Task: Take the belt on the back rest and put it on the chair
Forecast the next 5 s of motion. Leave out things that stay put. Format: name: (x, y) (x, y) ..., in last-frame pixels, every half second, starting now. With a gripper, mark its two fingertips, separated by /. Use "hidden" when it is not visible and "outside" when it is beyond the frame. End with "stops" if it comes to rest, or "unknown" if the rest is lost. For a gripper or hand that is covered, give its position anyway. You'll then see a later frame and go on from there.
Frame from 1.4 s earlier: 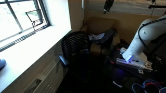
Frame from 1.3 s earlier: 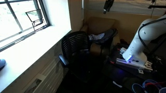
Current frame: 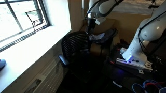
black leather belt: (69, 44) (69, 44) (69, 44) (69, 44) (69, 44) (69, 44) (69, 44) (69, 44) (69, 44) (66, 37) (61, 22)
gripper: (91, 32)/(87, 35) (87, 34)/(83, 38) (74, 34)/(69, 38) (73, 36)/(68, 40) (75, 40)/(71, 44) (73, 39)/(68, 43) (69, 38)/(65, 41) (70, 39)/(67, 41) (69, 41)/(68, 42) (67, 32)/(65, 33) (62, 9)/(59, 9)

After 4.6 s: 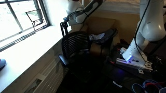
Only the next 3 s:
black leather belt: (65, 35) (60, 19) (58, 9) (72, 14) (78, 23) (76, 38) (79, 49)
gripper: (66, 28)/(64, 28) (61, 3)/(58, 2) outside outside outside (79, 25)/(76, 24) (85, 39)/(83, 39)

